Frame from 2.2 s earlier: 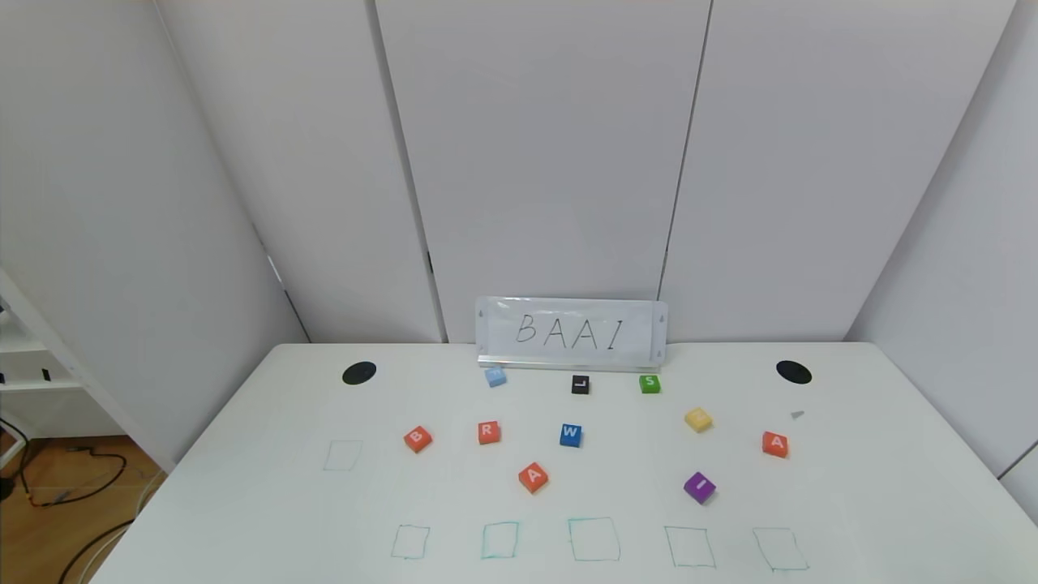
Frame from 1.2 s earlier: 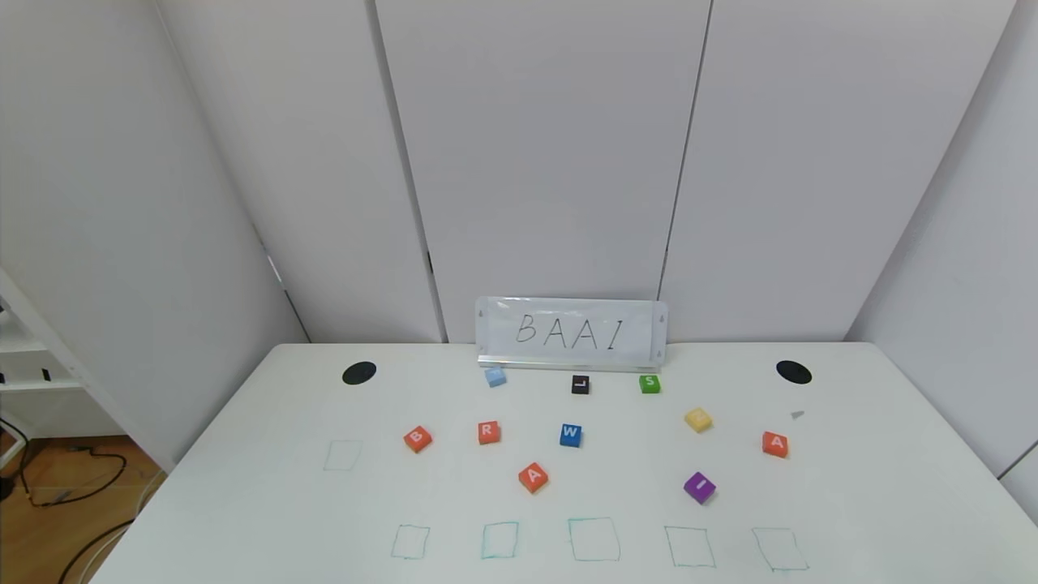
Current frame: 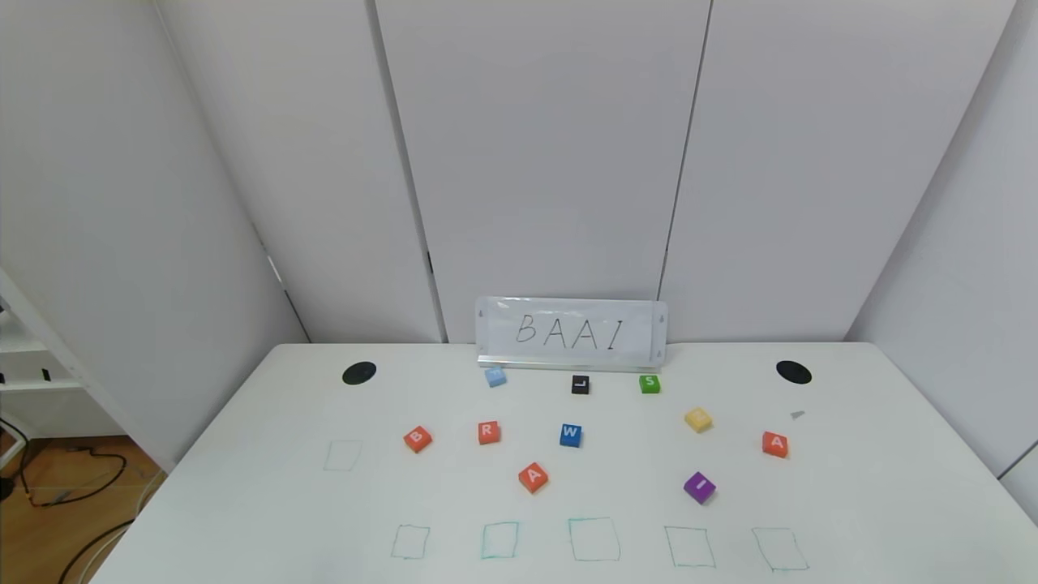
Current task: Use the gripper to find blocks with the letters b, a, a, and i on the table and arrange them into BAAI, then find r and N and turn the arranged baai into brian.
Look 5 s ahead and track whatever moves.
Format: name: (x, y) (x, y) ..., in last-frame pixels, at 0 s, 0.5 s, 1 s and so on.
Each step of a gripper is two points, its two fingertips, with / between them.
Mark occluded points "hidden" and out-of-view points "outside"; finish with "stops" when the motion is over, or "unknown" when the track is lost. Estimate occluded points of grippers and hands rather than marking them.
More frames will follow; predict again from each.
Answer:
robot's left gripper: outside outside outside/(104, 449) (133, 360)/(246, 360) (217, 382)/(313, 374) (238, 413)/(336, 390) (268, 427)/(362, 382) (314, 425)/(396, 382) (355, 441)/(425, 400) (367, 463)/(432, 422) (372, 470)/(435, 428)
robot's right gripper: outside outside outside (903, 366)/(1003, 356) (867, 377)/(960, 369) (878, 378)/(973, 368) (897, 379)/(995, 367) (905, 374)/(1005, 361) stops

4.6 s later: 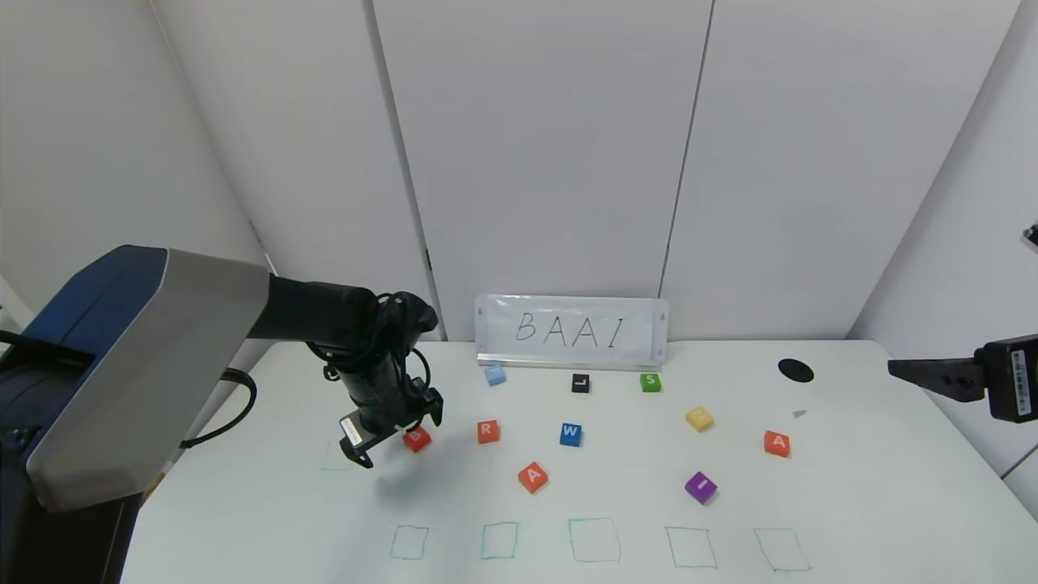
red letter B block: (417, 438) (417, 438) (417, 438) (413, 440) (410, 443) (405, 443) (397, 456) (393, 489) hidden hidden hidden
robot's left gripper: (370, 466)/(434, 425) (372, 469)/(434, 428) (374, 468)/(432, 425) (387, 463)/(424, 436) (399, 454)/(415, 443) (398, 454)/(414, 443) (386, 463)/(406, 454) (389, 496)/(411, 490) (382, 538)/(405, 537) (379, 560)/(402, 560) (390, 556)/(412, 556)
robot's right gripper: (906, 374)/(1006, 360) (905, 376)/(1004, 361) (905, 376)/(1004, 361) (905, 377)/(1003, 361) (902, 381)/(1000, 364) (902, 382)/(999, 365) (898, 384)/(995, 366) (896, 388)/(993, 369) (890, 396)/(986, 375) stops

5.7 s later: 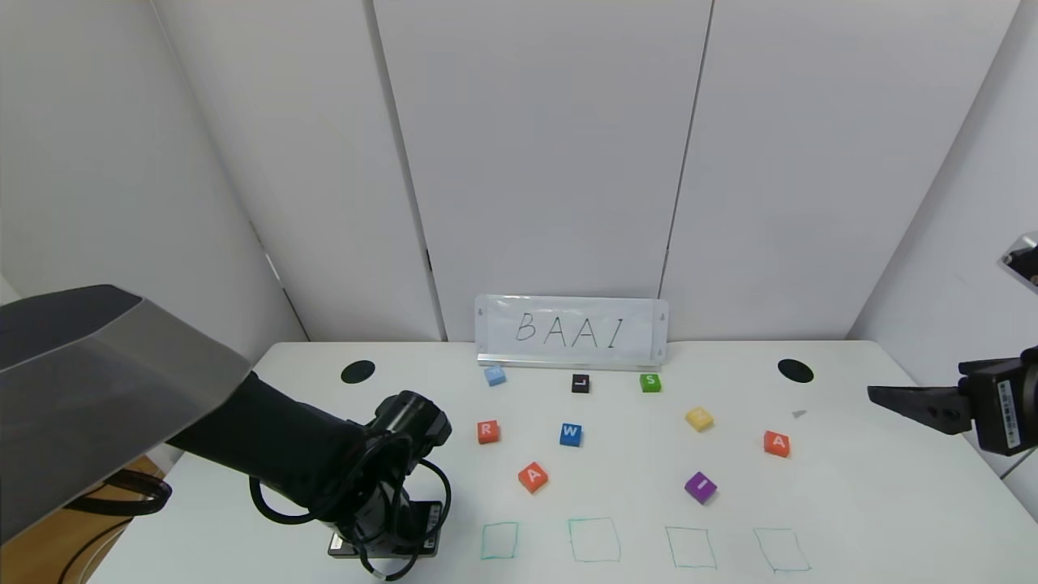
robot's left gripper: (395, 556)/(417, 555) (394, 552)/(416, 552) (393, 553)/(415, 553) (382, 552)/(428, 552) (377, 537)/(444, 536) (384, 515)/(464, 502) (419, 489)/(500, 464) (438, 494)/(517, 455) (469, 493)/(537, 445) (479, 514)/(540, 462) (493, 509)/(548, 457)
robot's right gripper: (885, 401)/(979, 379) (884, 402)/(978, 380) (885, 403)/(978, 380) (884, 405)/(977, 381) (883, 405)/(976, 381) (887, 403)/(981, 379) (877, 414)/(973, 386) (876, 415)/(971, 386) (872, 421)/(966, 389) (871, 433)/(969, 396) (871, 441)/(970, 399)

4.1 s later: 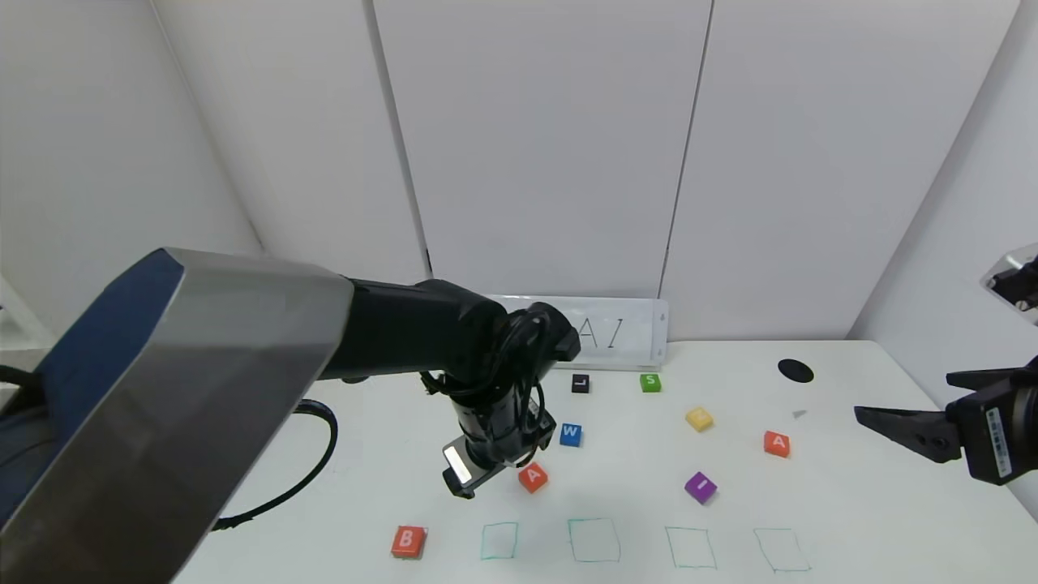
red letter A block: (532, 477) (532, 477) (532, 477) (532, 477) (532, 477) (528, 482) (522, 488) (525, 485) (521, 488) (510, 499) (504, 516)
robot's left gripper: (472, 495)/(539, 447) (480, 515)/(539, 463) (496, 507)/(550, 456) (497, 507)/(549, 456) (493, 510)/(545, 460) (503, 503)/(535, 471) (514, 495)/(528, 482) (514, 495)/(528, 482) (513, 486)/(530, 476) (499, 499)/(520, 495) (494, 515)/(516, 515)
robot's right gripper: (872, 422)/(967, 390) (871, 433)/(970, 395) (871, 442)/(969, 399) (870, 448)/(967, 403) (872, 451)/(969, 404) (872, 454)/(968, 405) (874, 453)/(970, 405) (876, 453)/(972, 404) (881, 450)/(978, 401) stops

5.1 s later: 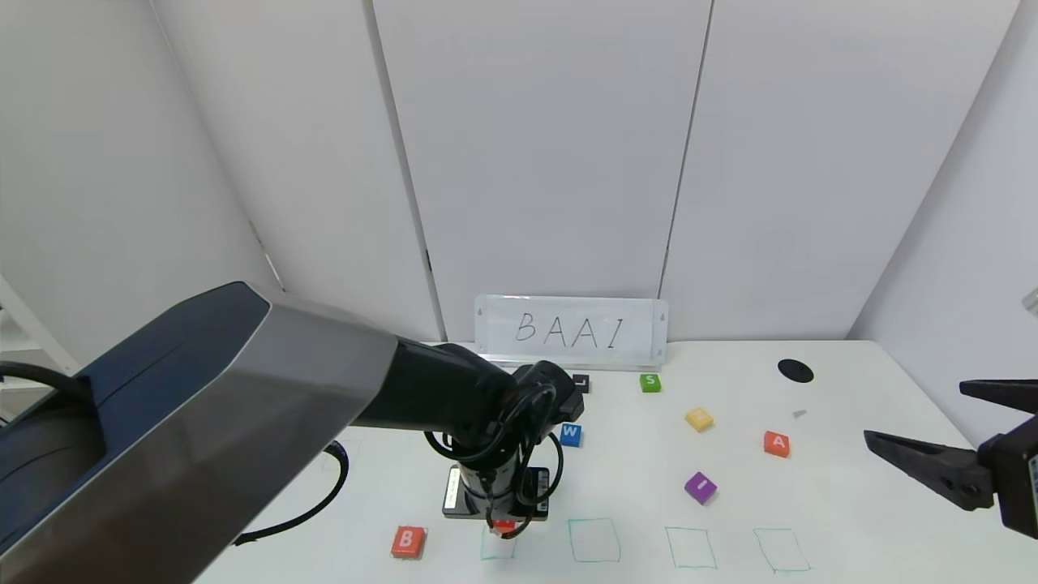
red letter A block: (503, 521) (500, 530) (500, 534) stops
robot's left gripper: (493, 518)/(514, 519) (488, 530)/(509, 531) (491, 531)/(512, 531) (490, 539)/(511, 539) (495, 536)/(516, 536) (487, 548)/(509, 549) (487, 547)/(508, 547) (485, 545)/(506, 545) (484, 542)/(512, 542) (466, 532)/(525, 532) (458, 472)/(532, 461)

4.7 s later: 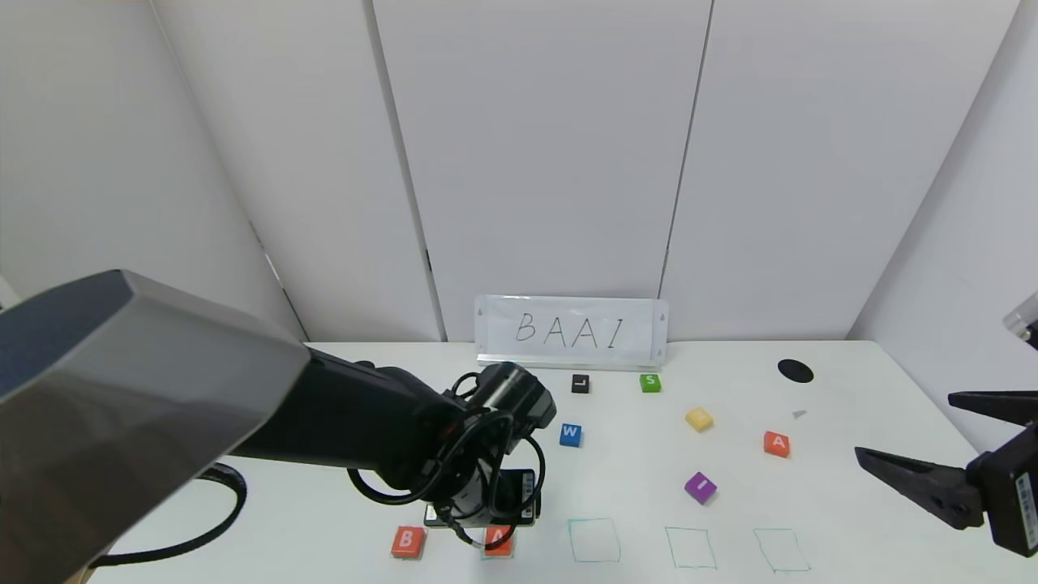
robot's left gripper: (465, 519)/(531, 516) (444, 449)/(520, 438) (380, 411)/(459, 413) (345, 397)/(425, 404) (333, 393)/(415, 400) (331, 392)/(414, 401) (333, 395)/(415, 406) (333, 398)/(416, 409) (335, 401)/(416, 414) (337, 405)/(418, 419) (340, 408)/(421, 422)
robot's right gripper: (874, 466)/(969, 412) (863, 462)/(962, 415) (831, 433)/(937, 420) (797, 413)/(895, 432) (778, 423)/(868, 446) (769, 439)/(852, 459) (769, 438)/(849, 459) (758, 445)/(833, 464) (754, 450)/(826, 466) (751, 452)/(821, 467) (748, 448)/(818, 462)

